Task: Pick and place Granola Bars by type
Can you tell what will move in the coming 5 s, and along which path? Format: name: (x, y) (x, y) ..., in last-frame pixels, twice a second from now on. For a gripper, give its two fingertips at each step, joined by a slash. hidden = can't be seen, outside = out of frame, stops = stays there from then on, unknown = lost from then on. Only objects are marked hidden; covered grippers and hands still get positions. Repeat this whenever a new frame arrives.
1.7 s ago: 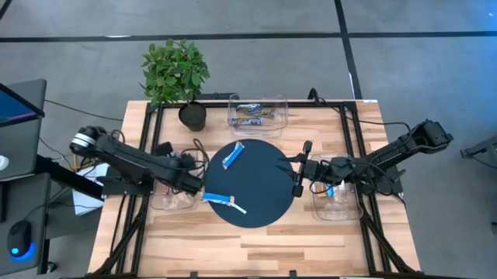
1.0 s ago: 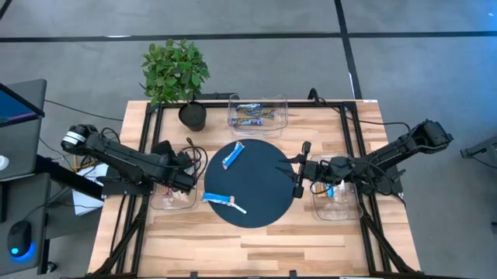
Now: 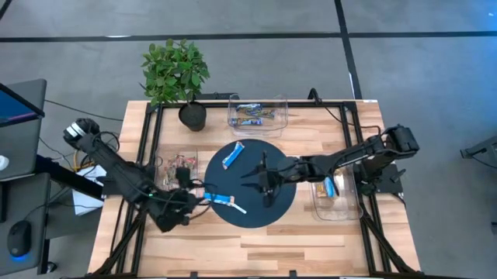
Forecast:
blue granola bar: (218, 199) (218, 199) (218, 199) (218, 199) (225, 199) (245, 194) (260, 191) (261, 198) (261, 206) stops
robot's left gripper: (205, 185)/(205, 195) (220, 192)/(218, 202) (218, 193)/(215, 202) (216, 195)/(214, 201) (217, 197)/(216, 199) (245, 193)/(245, 194) (263, 185)/(262, 185) (262, 180)/(260, 191) (232, 174)/(230, 188) (212, 175)/(212, 189) (208, 178)/(207, 192)
robot's right gripper: (241, 184)/(240, 178) (250, 175)/(250, 170) (252, 175)/(253, 169) (253, 175)/(253, 169) (253, 175)/(253, 169) (258, 162)/(260, 157) (261, 158)/(263, 153) (262, 157)/(264, 152) (261, 191)/(261, 185) (264, 212)/(263, 205) (255, 219)/(254, 207)

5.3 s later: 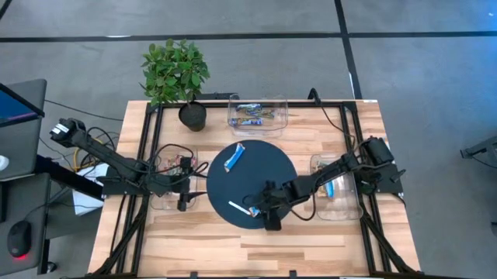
blue granola bar: (263, 207) (264, 202) (264, 197) hidden hidden hidden hidden hidden (328, 172) stops
robot's right gripper: (258, 217)/(257, 205) (260, 206)/(260, 200) (257, 199)/(257, 196) (288, 174)/(290, 172) (316, 174)/(318, 171) (324, 176)/(329, 173) (299, 175)/(306, 166) (249, 175)/(249, 166) (234, 169)/(232, 161) (229, 166)/(227, 158) (233, 163)/(232, 155)

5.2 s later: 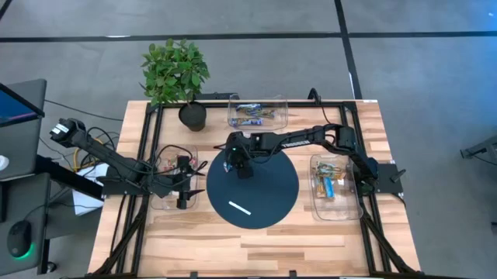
blue granola bar: (233, 157) (231, 155) (231, 154) hidden hidden hidden hidden hidden (317, 194) stops
robot's left gripper: (206, 176)/(205, 189) (206, 176)/(205, 189) (206, 176)/(205, 189) (206, 177)/(205, 191) (207, 178)/(205, 191) (210, 176)/(208, 189) (211, 168)/(210, 180) (211, 167)/(210, 180) (211, 167)/(211, 180) (214, 171)/(212, 184) (210, 144)/(215, 159)
robot's right gripper: (232, 161)/(230, 154) (235, 160)/(234, 155) (234, 157)/(234, 156) (238, 161)/(238, 161) (255, 177)/(255, 177) (268, 186)/(268, 186) (290, 174)/(290, 174) (321, 181)/(321, 181) (324, 182)/(329, 181) (307, 174)/(314, 167) (319, 141)/(327, 134)

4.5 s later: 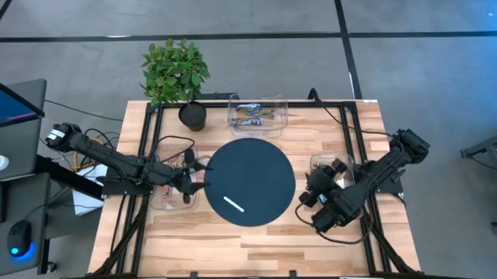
robot's left gripper: (214, 171)/(212, 184) (210, 144)/(215, 159) (201, 122)/(205, 137) (212, 122)/(212, 137) (220, 129)/(217, 143) (203, 128)/(201, 143) (202, 134)/(201, 148) (190, 140)/(188, 155) (183, 146)/(182, 161) (188, 150)/(186, 164) (192, 148)/(192, 161)
robot's right gripper: (307, 174)/(314, 167) (319, 141)/(327, 134) (338, 127)/(345, 121) (322, 141)/(328, 132) (289, 144)/(290, 134) (314, 147)/(315, 136) (313, 150)/(314, 140) (317, 158)/(317, 148) (313, 155)/(314, 146) (310, 157)/(311, 148) (310, 158)/(311, 148)

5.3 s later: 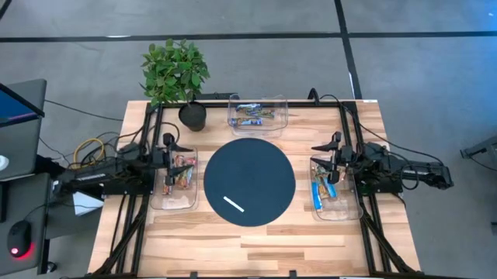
robot's right gripper: (310, 158)/(311, 149) (310, 159)/(311, 149) (310, 159)/(311, 150) (308, 162)/(309, 153) (310, 172)/(309, 162) stops

